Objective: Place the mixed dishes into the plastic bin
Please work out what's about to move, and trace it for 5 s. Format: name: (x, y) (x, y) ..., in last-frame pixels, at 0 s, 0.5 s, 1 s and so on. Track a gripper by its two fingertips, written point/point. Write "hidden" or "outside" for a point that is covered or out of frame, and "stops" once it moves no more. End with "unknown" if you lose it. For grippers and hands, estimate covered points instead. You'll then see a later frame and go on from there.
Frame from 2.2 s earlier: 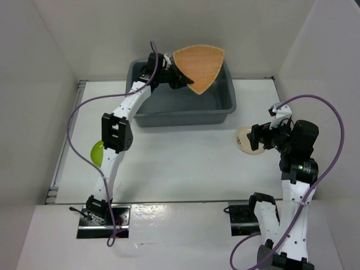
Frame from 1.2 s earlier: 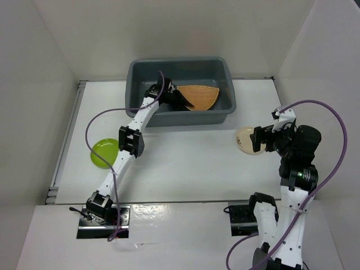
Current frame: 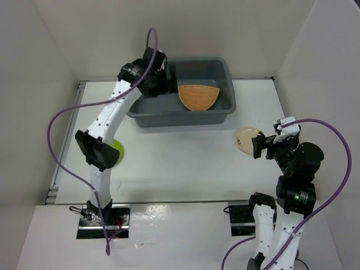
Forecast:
green plate: (107, 153) (107, 153) (107, 153) (106, 152) (104, 152) (104, 153) (111, 148) (118, 142) (112, 135) (100, 98) (149, 76)
robot's left gripper: (157, 96)/(176, 93) (105, 115)/(124, 108) (85, 149)/(92, 133) (96, 161)/(98, 145) (96, 159)/(98, 143) (83, 151)/(88, 135) (91, 162)/(95, 146) (106, 152)/(109, 144) (114, 150)/(114, 150) (91, 114)/(91, 114) (146, 72)/(146, 72)

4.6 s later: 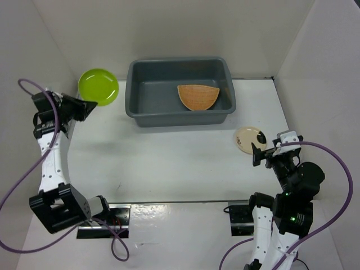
green plate: (98, 87) (160, 73) (190, 80) (194, 95) (194, 98) stops
robot's left gripper: (96, 103)/(96, 103) (159, 73)/(159, 73) (180, 94)/(180, 94) (186, 105)/(186, 105) (183, 104)/(193, 93) (172, 79)/(191, 74) (115, 136)/(136, 136) (105, 141)/(127, 139) stops
robot's right gripper: (253, 141)/(278, 134) (253, 142)/(278, 134) (253, 142)/(278, 135) (253, 142)/(278, 134) (253, 142)/(278, 134) (253, 133)/(275, 128) (244, 149)/(259, 137) (237, 159)/(247, 149) (244, 146)/(247, 144) (250, 140)/(251, 139) (250, 92)/(251, 92)

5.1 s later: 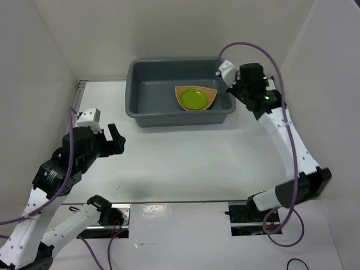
robot's left gripper: (103, 140)/(125, 138) (104, 139)/(126, 136) (105, 138)/(127, 136) (104, 138)/(126, 135) (102, 138)/(124, 135) (106, 138)/(127, 136) (110, 139)/(131, 137) (109, 139)/(130, 137) (115, 141)/(136, 139) (116, 142)/(136, 140) (117, 144)/(137, 143)
robot's right gripper: (244, 90)/(244, 90) (186, 89)/(186, 89) (187, 107)/(187, 106) (186, 107)/(192, 93) (265, 105)/(283, 93) (285, 154)/(303, 151) (282, 160)/(298, 157) (285, 153)/(287, 152) (251, 73)/(253, 71) (178, 71)/(179, 70) (156, 102)/(156, 101)

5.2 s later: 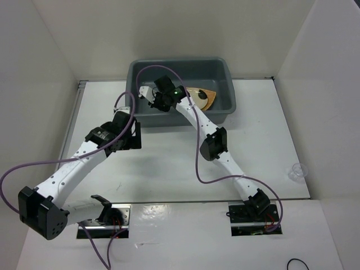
clear plastic cup: (298, 172) (298, 172) (298, 172) (298, 172) hidden hidden hidden (273, 120) (195, 75) (172, 96) hidden
robot's left gripper: (116, 144)/(137, 143) (115, 145)/(136, 144) (110, 145)/(130, 142) (102, 146)/(122, 141) (105, 147)/(125, 142) (107, 148)/(127, 144) (107, 148)/(127, 144) (107, 148)/(127, 145) (102, 146)/(122, 142) (99, 145)/(119, 140) (99, 146)/(119, 140)
robot's right gripper: (159, 110)/(160, 109) (157, 111)/(159, 100) (155, 87)/(165, 71) (235, 87)/(252, 78) (279, 143)/(300, 140) (278, 164)/(296, 164) (282, 169)/(287, 169) (275, 109)/(275, 109) (190, 77)/(190, 77) (168, 104)/(168, 104) (169, 115)/(169, 115)

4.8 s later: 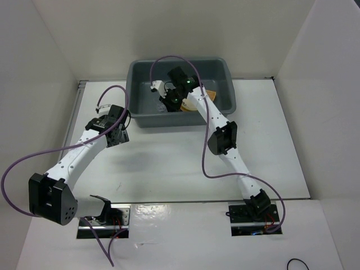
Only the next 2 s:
robot's left gripper: (99, 146)/(119, 140) (99, 146)/(119, 141) (98, 146)/(118, 141) (94, 139)/(113, 132) (106, 130)/(125, 126)
robot's right gripper: (168, 112)/(168, 112) (166, 116)/(168, 109) (168, 101)/(175, 87) (219, 99)/(233, 91) (258, 126)/(276, 126)

